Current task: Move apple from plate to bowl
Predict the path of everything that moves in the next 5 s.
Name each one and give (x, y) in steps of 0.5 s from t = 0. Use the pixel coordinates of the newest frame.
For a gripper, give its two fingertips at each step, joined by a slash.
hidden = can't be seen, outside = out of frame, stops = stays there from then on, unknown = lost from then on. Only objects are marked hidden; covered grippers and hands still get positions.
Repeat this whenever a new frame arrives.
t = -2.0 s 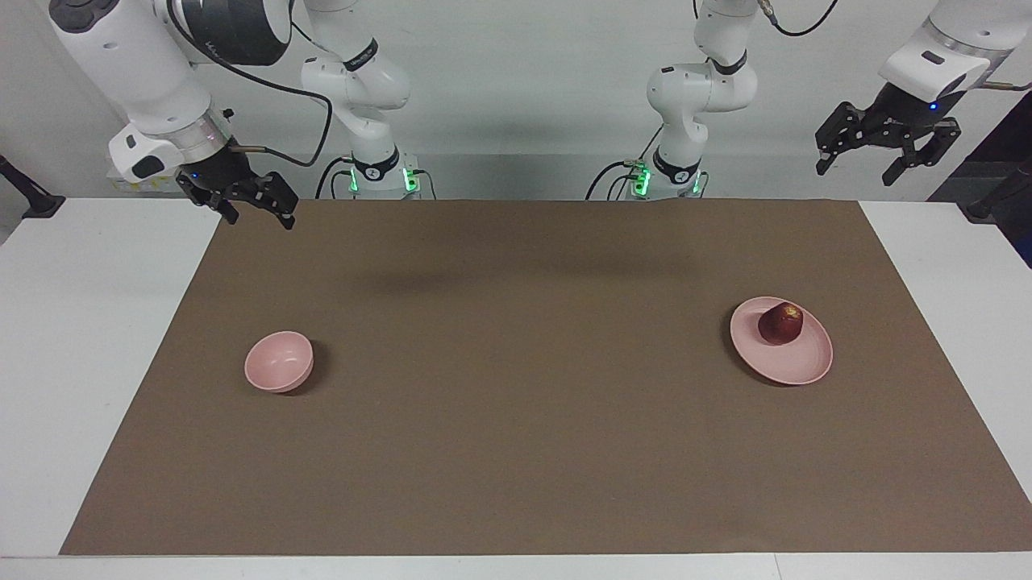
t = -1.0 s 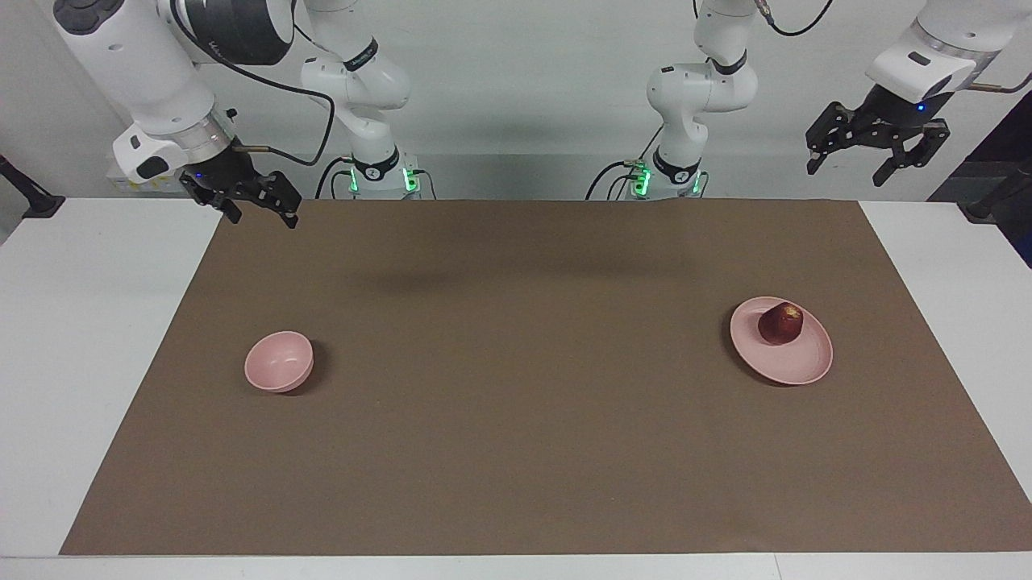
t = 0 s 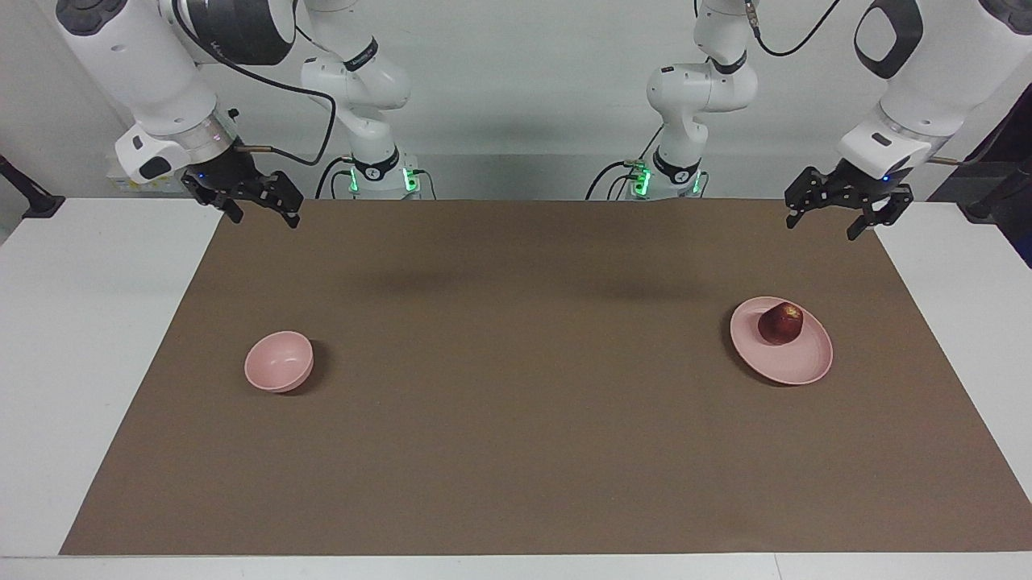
red apple: (780, 324) (780, 324) (780, 324) (780, 324) (780, 324) (778, 324) (770, 321) (759, 316) (694, 307) (634, 288) (574, 269)
robot's left gripper: (793, 225)/(849, 235) (780, 254)/(833, 265) (774, 273)/(823, 282) (768, 297)/(815, 305) (761, 311)/(806, 319) (760, 321)/(802, 327) (766, 324)/(800, 329) (751, 312)/(784, 321) (687, 300)/(714, 313) (624, 282)/(646, 297) (569, 261)/(590, 276)
robot's right gripper: (241, 217)/(294, 222) (241, 217)/(294, 222) (242, 217)/(295, 222) (243, 217)/(296, 222) (244, 216)/(297, 221) (248, 214)/(301, 219) (256, 215)/(308, 220) (291, 216)/(339, 224) (353, 220)/(389, 236) (415, 225)/(440, 250) (473, 246)/(487, 278)

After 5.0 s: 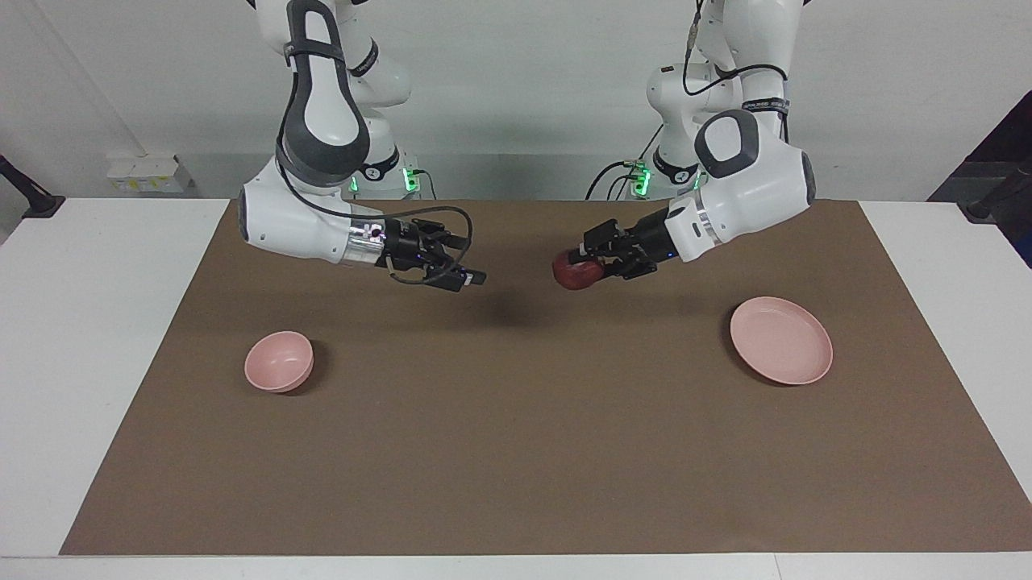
red apple: (576, 269) (551, 270) (545, 272) (547, 272) (549, 273) (549, 273) (545, 274) (517, 279) (463, 289) (405, 305) (350, 322)
robot's left gripper: (571, 261)/(592, 277) (542, 260)/(565, 275) (537, 263)/(560, 278) (540, 265)/(562, 279) (541, 266)/(563, 281) (541, 265)/(566, 280) (564, 261)/(603, 282) (660, 298)/(708, 308) (724, 303)/(776, 311) (753, 252)/(812, 262) (778, 232)/(837, 240)
robot's right gripper: (470, 245)/(485, 277) (512, 259)/(521, 294) (525, 258)/(534, 292) (541, 257)/(549, 292) (548, 259)/(554, 289) (549, 259)/(555, 289) (546, 261)/(551, 292) (516, 262)/(525, 290) (457, 277)/(471, 300) (393, 300)/(412, 315) (336, 313)/(368, 325)

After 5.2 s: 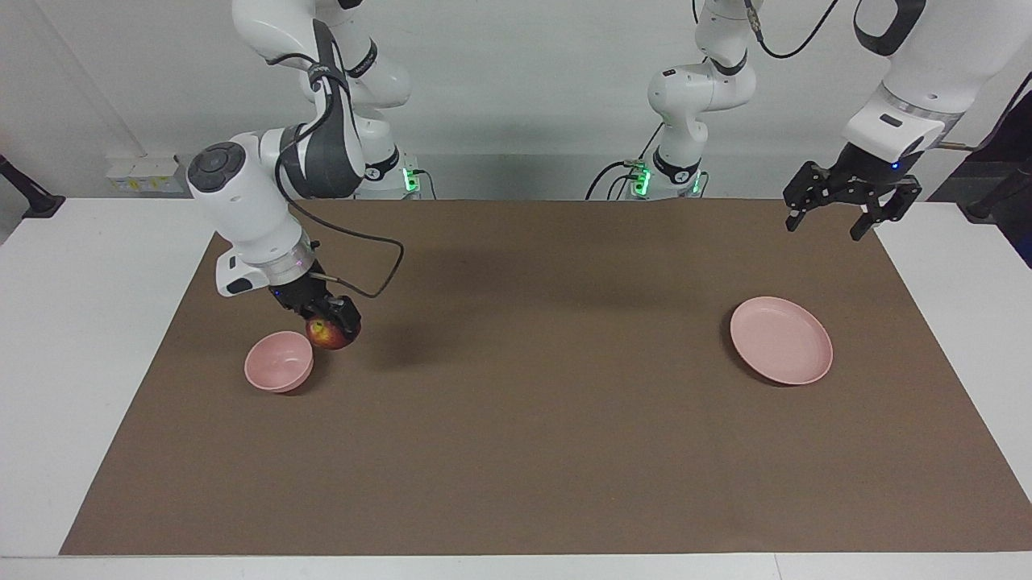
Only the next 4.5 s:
red apple: (331, 329) (285, 342) (266, 343) (271, 358) (277, 365) stops
robot's left gripper: (794, 227)/(854, 235) (813, 217)/(874, 226) (815, 197)/(874, 205) (815, 195)/(874, 203) (817, 195)/(876, 202) (825, 195)/(883, 202) (823, 195)/(881, 202) stops
robot's right gripper: (315, 322)/(350, 334) (267, 336)/(306, 350) (245, 336)/(280, 351) (255, 348)/(292, 362) (240, 336)/(283, 355) (235, 302)/(287, 308) (249, 259)/(305, 260) (243, 242)/(299, 243) (239, 230)/(295, 233) (235, 227)/(293, 229)

